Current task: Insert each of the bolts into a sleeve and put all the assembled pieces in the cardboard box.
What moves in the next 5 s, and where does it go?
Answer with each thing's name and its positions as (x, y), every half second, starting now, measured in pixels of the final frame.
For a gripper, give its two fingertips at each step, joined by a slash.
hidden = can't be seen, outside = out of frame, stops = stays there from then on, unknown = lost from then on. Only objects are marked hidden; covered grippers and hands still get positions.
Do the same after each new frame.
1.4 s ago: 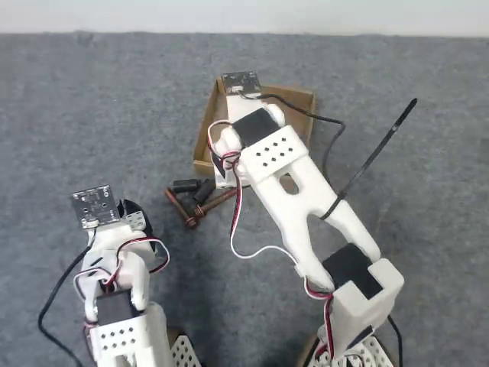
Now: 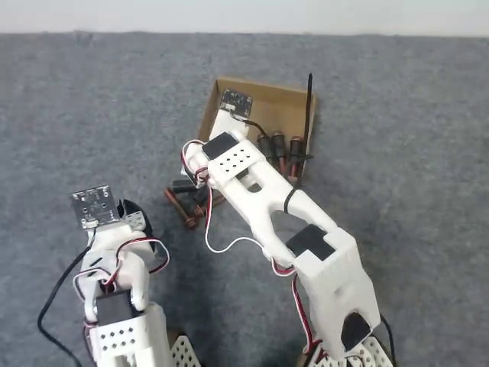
black sleeve: (205, 190) hidden hidden hidden hidden (241, 195) (270, 195) (303, 210) (324, 223) (335, 226) (338, 224)
right gripper: (194, 190)/(212, 197) (194, 190)/(212, 197) (195, 189)/(212, 196) (195, 188)/(212, 196) (198, 189)/(209, 194) (224, 191)/(236, 194) (263, 192)/(276, 193) (296, 207)/(309, 207) (317, 219)/(330, 219) (329, 222)/(342, 222) (332, 220)/(345, 221)

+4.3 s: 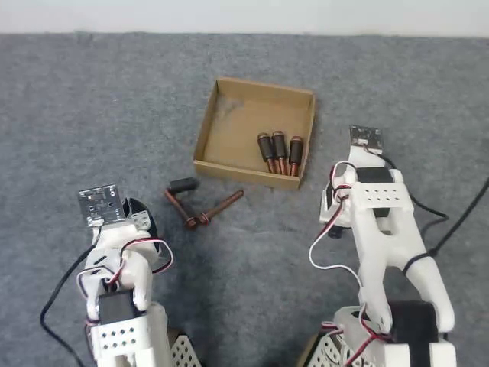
right gripper: (329, 222)/(342, 222) (331, 221)/(344, 222) (334, 218)/(347, 219) (337, 216)/(350, 216) (341, 213)/(354, 213) (338, 217)/(351, 219) (338, 218)/(351, 219) (337, 219)/(350, 220) (339, 218)/(352, 219) (346, 223)/(359, 224) (353, 229)/(366, 230)

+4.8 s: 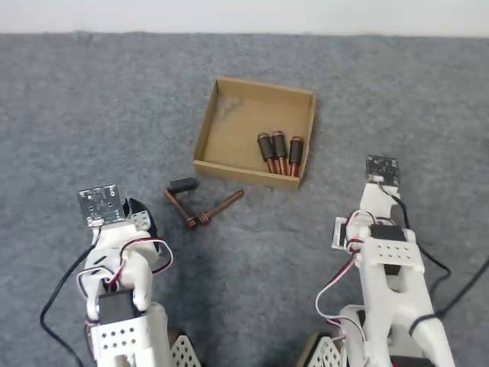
left gripper: (126, 200)/(131, 199) (117, 182)/(122, 181) (141, 180)/(147, 180) (186, 189)/(193, 191) (207, 201)/(221, 206) (203, 208)/(219, 217) (201, 209)/(215, 220) (214, 218)/(222, 228) (226, 231)/(231, 242) (229, 232)/(238, 244) (227, 227)/(243, 239)
right gripper: (352, 232)/(365, 233) (354, 225)/(367, 226) (355, 222)/(368, 223) (355, 222)/(368, 223) (355, 222)/(368, 223) (355, 219)/(368, 221) stops

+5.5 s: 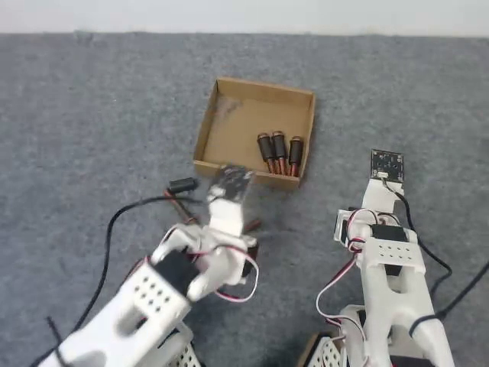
copper bolt: (238, 235) (238, 235) (238, 235) (238, 232) (235, 221) (240, 205) (242, 201) (241, 204) (238, 207) (235, 210) (232, 213)
left gripper: (219, 240)/(239, 246) (216, 245)/(238, 251) (211, 245)/(232, 247) (212, 238)/(230, 238) (211, 225)/(228, 221) (216, 208)/(229, 201) (220, 204)/(231, 194) (219, 206)/(230, 196) (219, 207)/(229, 198) stops

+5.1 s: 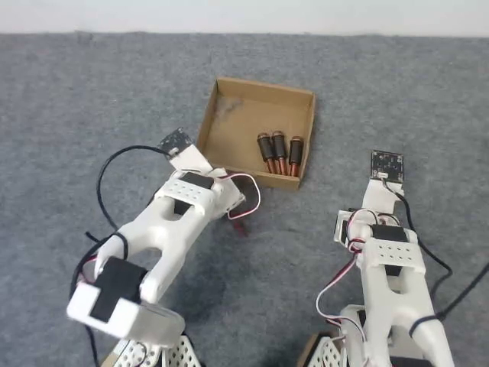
black sleeve: hidden hidden hidden hidden hidden hidden (364, 159) (361, 138) (358, 104) (332, 111) (291, 146)
copper bolt: (231, 213) (221, 225) (219, 231) (220, 230) (219, 231) (215, 235) (205, 238) hidden hidden hidden hidden
left gripper: (219, 207)/(230, 200) (213, 212)/(225, 210) (214, 215)/(226, 215) (216, 214)/(228, 215) (215, 214)/(226, 215) (212, 217)/(222, 219) (204, 220)/(214, 222) (197, 221)/(208, 224) (193, 222)/(204, 224) stops
right gripper: (355, 218)/(368, 219) (355, 218)/(368, 219) (355, 218)/(368, 219) (355, 218)/(368, 219) (355, 218)/(368, 219) (355, 218)/(368, 219) (355, 180)/(370, 182) (352, 140)/(369, 143) (348, 105)/(365, 108) (323, 113)/(340, 114) (283, 149)/(300, 146)

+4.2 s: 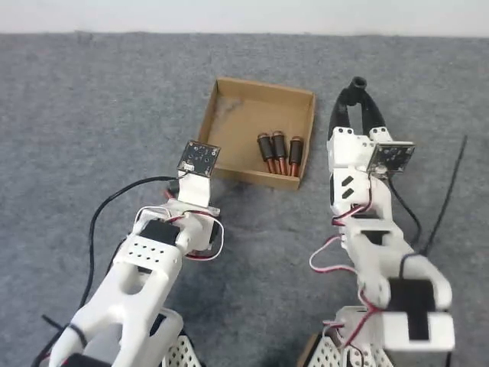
black sleeve: (356, 90) (315, 125) (275, 160) (261, 185) (258, 191) stops
copper bolt: hidden hidden hidden hidden (215, 168) (225, 151) (238, 140) (244, 152) (243, 152) (244, 152) (244, 147)
left gripper: (191, 222)/(202, 225) (191, 222)/(202, 225) (191, 222)/(202, 225) (191, 222)/(202, 225) (202, 188)/(212, 190) (219, 149)/(230, 152) (232, 140)/(243, 143) (237, 154)/(249, 157) (237, 154)/(249, 157) (238, 154)/(250, 157) (238, 148)/(251, 152)
right gripper: (347, 91)/(364, 94) (307, 127)/(324, 127) (267, 164)/(284, 159) (253, 189)/(269, 183) (251, 195)/(266, 188) stops

